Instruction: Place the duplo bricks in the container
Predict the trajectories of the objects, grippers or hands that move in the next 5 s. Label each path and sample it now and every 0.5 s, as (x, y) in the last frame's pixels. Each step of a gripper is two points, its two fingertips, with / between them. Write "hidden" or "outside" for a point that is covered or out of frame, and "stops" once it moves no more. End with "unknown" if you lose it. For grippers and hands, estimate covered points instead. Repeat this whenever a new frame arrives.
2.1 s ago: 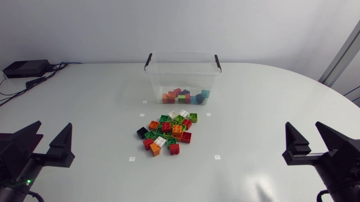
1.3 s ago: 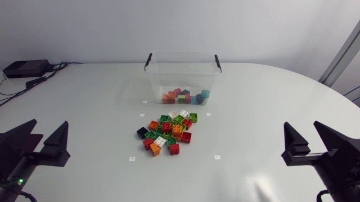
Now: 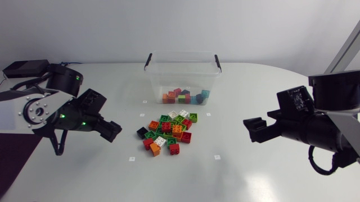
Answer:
black duplo brick: (142, 133) (142, 133) (142, 133) (143, 132) (143, 131) (136, 125) (131, 107) (134, 82) (141, 65) (156, 58) (164, 72)
red duplo brick: (186, 137) (186, 137) (186, 137) (186, 137) (186, 137) (186, 137) (186, 137) (186, 137) (186, 137) (191, 127) (196, 101)
robot's left gripper: (103, 121)/(122, 133) (124, 134)/(137, 148) (132, 131)/(144, 144) (138, 129)/(147, 140) (141, 132)/(145, 138) (134, 126)/(138, 132) (130, 107)/(133, 112) (130, 80)/(134, 85) (139, 68)/(143, 73) (154, 60)/(159, 64) (162, 58)/(167, 61)
robot's right gripper: (241, 125)/(267, 117) (232, 147)/(251, 129) (223, 144)/(239, 126) (219, 147)/(232, 128) (207, 139)/(218, 121) (197, 136)/(205, 120) (191, 146)/(198, 129) (186, 146)/(192, 131) (185, 146)/(188, 139) (190, 135)/(193, 129) (198, 117)/(202, 111)

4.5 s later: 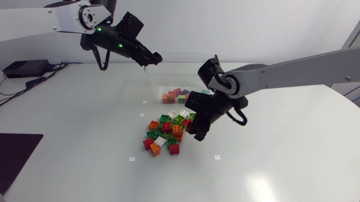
black duplo brick: (156, 58) (164, 72) (171, 87) (172, 90) stops
red duplo brick: (191, 127) (196, 101) (202, 74) (200, 63) (196, 62) (189, 87) (178, 86) stops
robot's left gripper: (154, 60)/(159, 64) (162, 58)/(167, 61) (158, 59)/(171, 68) (140, 60)/(155, 72) (131, 93)/(143, 109) (135, 122)/(144, 140) (140, 132)/(147, 151) (143, 136)/(148, 152) (147, 142)/(151, 152) (146, 140)/(149, 149) (143, 139)/(148, 152)
robot's right gripper: (190, 135)/(193, 129) (198, 117)/(202, 111) (201, 86)/(205, 81) (199, 64)/(204, 61) (195, 63)/(200, 60) (193, 63)/(206, 56) (195, 53)/(212, 43) (201, 72)/(219, 59) (203, 104)/(219, 89) (196, 122)/(213, 109) (188, 122)/(206, 112)

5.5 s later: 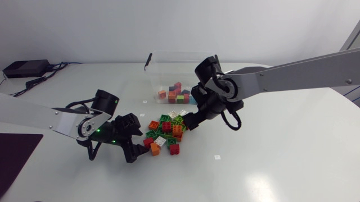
red duplo brick: (148, 143) (149, 143) (147, 143) (139, 143) (132, 138) (131, 113) (130, 87) (138, 72) (149, 60) (160, 48) (177, 88)
lime green duplo brick: hidden hidden (193, 118) (193, 118) (193, 118) (194, 118) (195, 117) (200, 111) (206, 102) (211, 94) (216, 84)
robot's left gripper: (143, 137)/(149, 154) (148, 141)/(151, 150) (150, 145)/(152, 151) (146, 151)/(147, 156) (131, 145)/(132, 150) (122, 133)/(124, 138) (129, 87)/(132, 91) (140, 69)/(143, 73) (153, 57)/(157, 60) (160, 51)/(164, 53) (159, 50)/(172, 57)
robot's right gripper: (188, 128)/(206, 118) (186, 122)/(205, 114) (186, 123)/(205, 117) (187, 122)/(207, 116) (189, 118)/(208, 114) (187, 120)/(205, 116) (191, 122)/(202, 119) (194, 121)/(201, 120) (201, 111)/(208, 109) (207, 98)/(215, 96) (210, 90)/(218, 89)

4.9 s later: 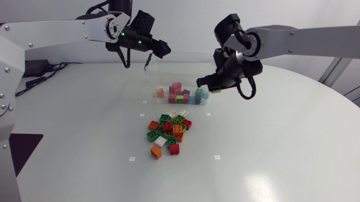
red duplo brick: (175, 88) (185, 88) (185, 88) (185, 88) (185, 88) (185, 88) (185, 88) (185, 88) hidden (185, 88) hidden
lime green duplo brick: (216, 89) (215, 66) (211, 54) (203, 61) (193, 89) (193, 90) (193, 90) (193, 90) hidden hidden hidden
orange duplo brick: (156, 152) (156, 152) (156, 152) (156, 152) (156, 152) (156, 152) (155, 150) (154, 152) (142, 138) (133, 112) (133, 83)
robot's left gripper: (159, 48)/(172, 54) (147, 53)/(163, 64) (139, 91)/(151, 108) (143, 117)/(152, 135) (148, 133)/(156, 154) (150, 144)/(159, 164) (153, 148)/(158, 159) (153, 153)/(157, 160) (142, 141)/(146, 148) (130, 115)/(135, 120) (132, 81)/(138, 87)
robot's right gripper: (211, 92)/(219, 91) (209, 70)/(217, 69) (205, 58)/(213, 57) (199, 59)/(206, 58) (189, 62)/(207, 59) (191, 53)/(214, 51) (199, 72)/(224, 66) (186, 122)/(209, 112) (175, 145)/(198, 135) (164, 154)/(185, 144) (170, 155)/(187, 147)

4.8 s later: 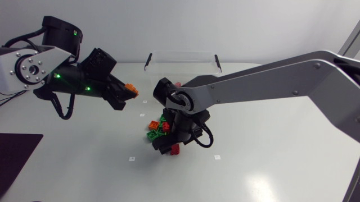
orange duplo brick: (132, 91) (136, 71) (141, 64) (151, 59) (160, 53) (172, 93) (169, 93) stops
red duplo brick: (174, 149) (174, 149) (177, 148) (186, 132) (196, 113) (204, 85) (198, 70) (194, 66) (192, 80) (190, 91) (190, 91)
robot's left gripper: (131, 93)/(136, 98) (135, 73)/(140, 78) (140, 66)/(145, 71) (149, 61)/(155, 65) (158, 55)/(164, 58) (154, 57)/(169, 65) (138, 82)/(151, 97) (131, 109)/(141, 127) (135, 124)/(143, 142) (143, 128)/(150, 146) (147, 128)/(154, 145)
robot's right gripper: (166, 155)/(186, 146) (169, 150)/(182, 144) (172, 150)/(181, 146) (181, 134)/(190, 131) (191, 115)/(200, 113) (197, 86)/(207, 85) (192, 65)/(202, 64) (191, 59)/(200, 59) (193, 53)/(204, 53) (191, 47)/(213, 46) (197, 72)/(222, 69)

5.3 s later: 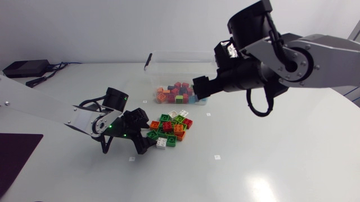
green duplo brick: (152, 136) (152, 134) (145, 129) (139, 115) (138, 91) (141, 73) (144, 69) (148, 62) (154, 58) (161, 55) (164, 53)
orange duplo brick: (178, 130) (179, 131) (179, 131) (179, 131) (180, 130) (183, 128) (184, 126) (189, 125) (196, 112) (203, 92) (208, 80)
robot's left gripper: (150, 129)/(157, 146) (153, 133)/(157, 140) (145, 128)/(148, 134) (139, 118)/(143, 126) (139, 88)/(144, 95) (142, 73)/(147, 80) (144, 69)/(150, 76) (149, 62)/(154, 69) (155, 58)/(160, 63) (161, 53)/(166, 57) (160, 53)/(171, 60)
robot's right gripper: (194, 92)/(219, 85) (180, 120)/(203, 111) (174, 129)/(195, 121) (174, 135)/(195, 128) (173, 136)/(192, 131) (178, 133)/(191, 130) (177, 130)/(188, 127) (183, 131)/(191, 129) (194, 111)/(203, 110) (200, 95)/(209, 94) (203, 73)/(211, 73)

